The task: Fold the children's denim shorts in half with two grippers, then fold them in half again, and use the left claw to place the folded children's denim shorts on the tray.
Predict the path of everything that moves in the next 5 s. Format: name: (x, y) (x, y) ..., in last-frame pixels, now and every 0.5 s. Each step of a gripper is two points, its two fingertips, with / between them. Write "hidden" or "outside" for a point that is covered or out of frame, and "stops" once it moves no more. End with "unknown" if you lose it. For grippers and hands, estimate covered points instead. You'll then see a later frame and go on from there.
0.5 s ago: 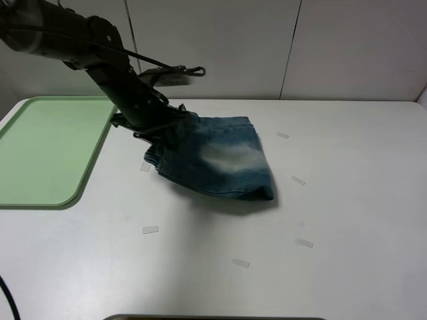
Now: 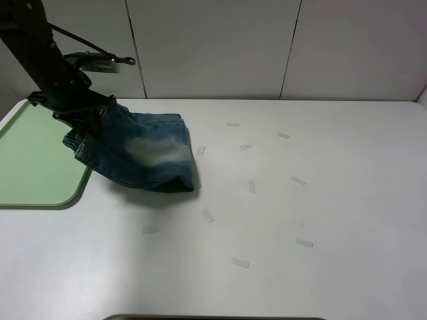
blue denim shorts: (135, 149) (102, 144) (69, 138) (52, 135) (41, 134) (42, 138) stops
left gripper: (91, 135)/(97, 132) (54, 133)/(61, 130) (18, 131)/(25, 128) outside outside (0, 128)/(13, 125) outside outside outside outside outside

